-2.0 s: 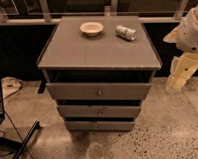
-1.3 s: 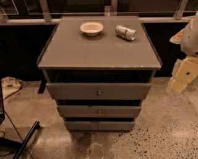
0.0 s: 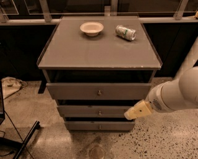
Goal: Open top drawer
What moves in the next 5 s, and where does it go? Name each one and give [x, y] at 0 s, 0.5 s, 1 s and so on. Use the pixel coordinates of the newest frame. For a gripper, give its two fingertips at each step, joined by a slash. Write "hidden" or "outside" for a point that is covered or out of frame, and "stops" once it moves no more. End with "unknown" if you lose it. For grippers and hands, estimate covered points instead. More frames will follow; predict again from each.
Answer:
robot gripper with yellow fingers: [127, 118]/[125, 114] [131, 108]/[130, 104] [137, 99]/[136, 96] [138, 100]/[138, 97] [138, 105]/[140, 101] [138, 105]/[141, 103] [142, 93]/[144, 91] [144, 81]/[147, 79] [141, 80]/[144, 79] [136, 78]/[139, 76] [129, 76]/[131, 74]

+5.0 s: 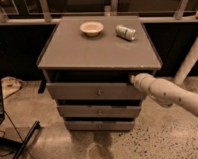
robot gripper with yellow fingers: [129, 76]/[131, 74] [128, 77]/[131, 75] [127, 79]/[129, 77] [127, 80]/[129, 78] [128, 81]/[131, 79] [129, 82]/[131, 80] [130, 82]/[132, 80] [130, 83]/[133, 81] [130, 82]/[132, 80] stops

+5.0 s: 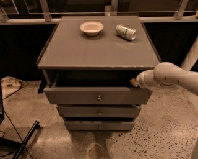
gray top drawer: [99, 88] [99, 89] [99, 89] [99, 90] [99, 92] [99, 93] [99, 93] [99, 94] [98, 95] [99, 97] [99, 98]
robot gripper with yellow fingers: [130, 82]/[132, 79] [130, 83]/[132, 81] [128, 85]/[130, 83] [128, 86]/[130, 84] [127, 89]/[129, 87] [127, 90]/[129, 88] [127, 91]/[129, 89] [126, 93]/[129, 90] [126, 94]/[129, 92] [126, 96]/[128, 94] [125, 98]/[128, 95]

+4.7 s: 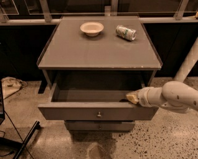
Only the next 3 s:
gray top drawer: [99, 97] [99, 98] [99, 99] [98, 101] stops
robot gripper with yellow fingers: [126, 96]/[129, 94] [125, 98]/[128, 96] [124, 100]/[127, 98] [125, 100]/[128, 98] [125, 100]/[128, 98] stops

